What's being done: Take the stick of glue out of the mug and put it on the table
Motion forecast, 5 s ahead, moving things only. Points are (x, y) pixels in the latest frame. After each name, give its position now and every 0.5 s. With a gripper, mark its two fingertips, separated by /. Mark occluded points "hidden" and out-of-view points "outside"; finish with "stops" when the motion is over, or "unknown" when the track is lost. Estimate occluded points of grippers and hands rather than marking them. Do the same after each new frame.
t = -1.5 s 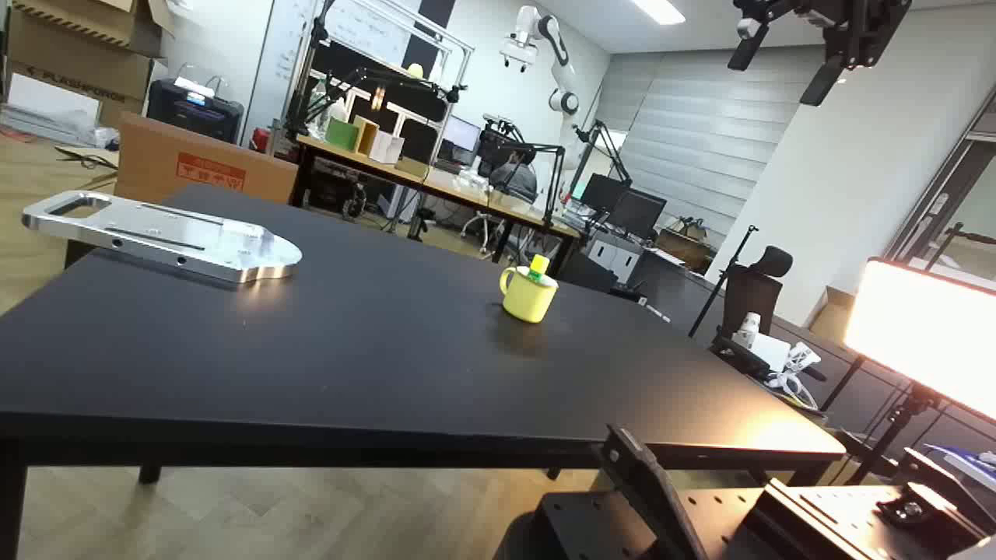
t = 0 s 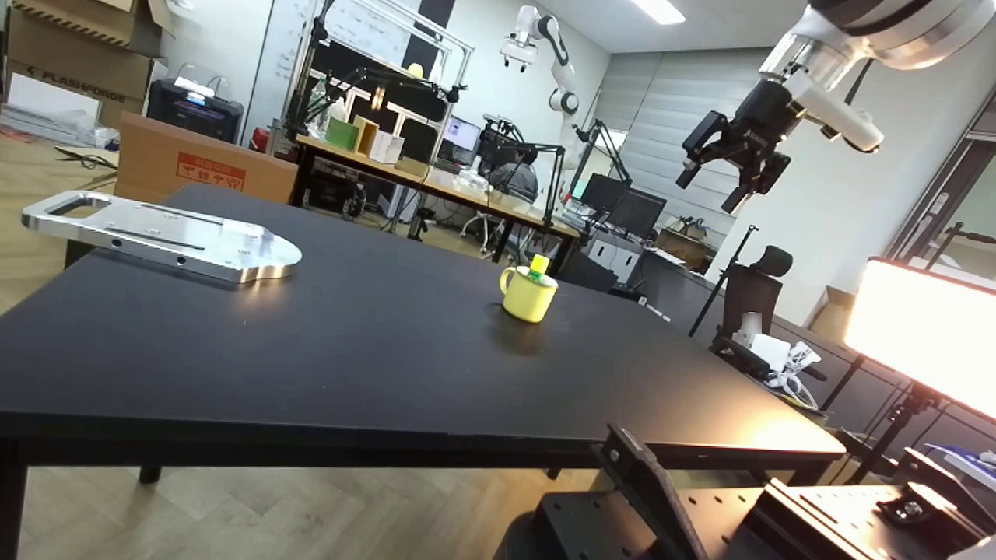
green and yellow glue stick: (531, 283) (531, 283) (531, 283) (531, 283) (531, 283) (531, 283) (530, 282) (529, 280) (537, 256) (564, 249) (606, 284)
black robot gripper: (680, 187)/(727, 212) (658, 200)/(703, 224) (635, 213)/(679, 236) (596, 209)/(634, 229) (546, 213)/(580, 232) (533, 239)/(561, 257) (526, 255)/(549, 270) (530, 254)/(547, 265) (541, 232)/(556, 240) (569, 225)/(585, 233) (610, 258)/(628, 266)

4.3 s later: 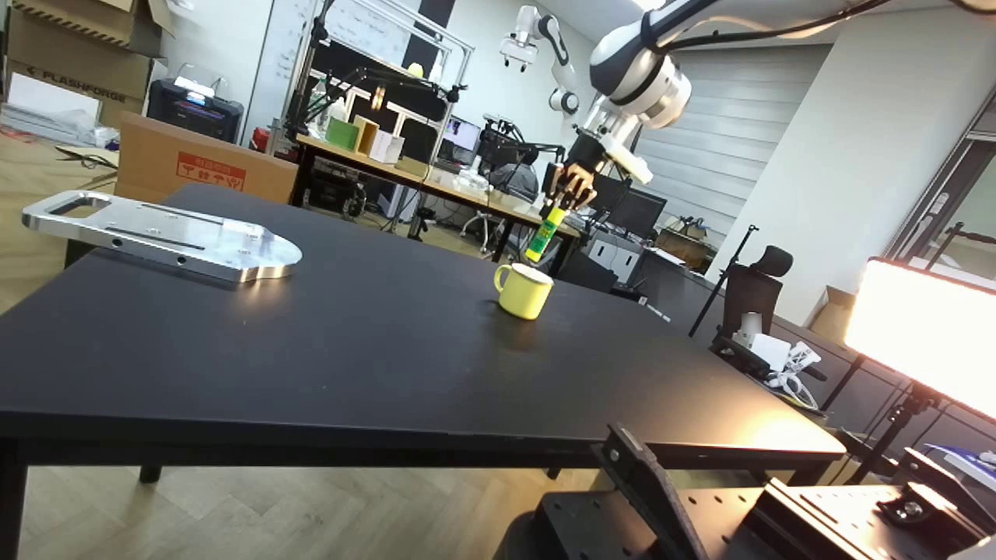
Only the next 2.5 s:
green and yellow glue stick: (545, 233) (586, 268) (628, 302) (641, 322) (635, 333) (628, 343)
black robot gripper: (549, 210)/(565, 218) (591, 242)/(608, 251) (632, 275)/(651, 284) (645, 295)/(664, 303) (637, 306)/(659, 314) (630, 318)/(653, 325)

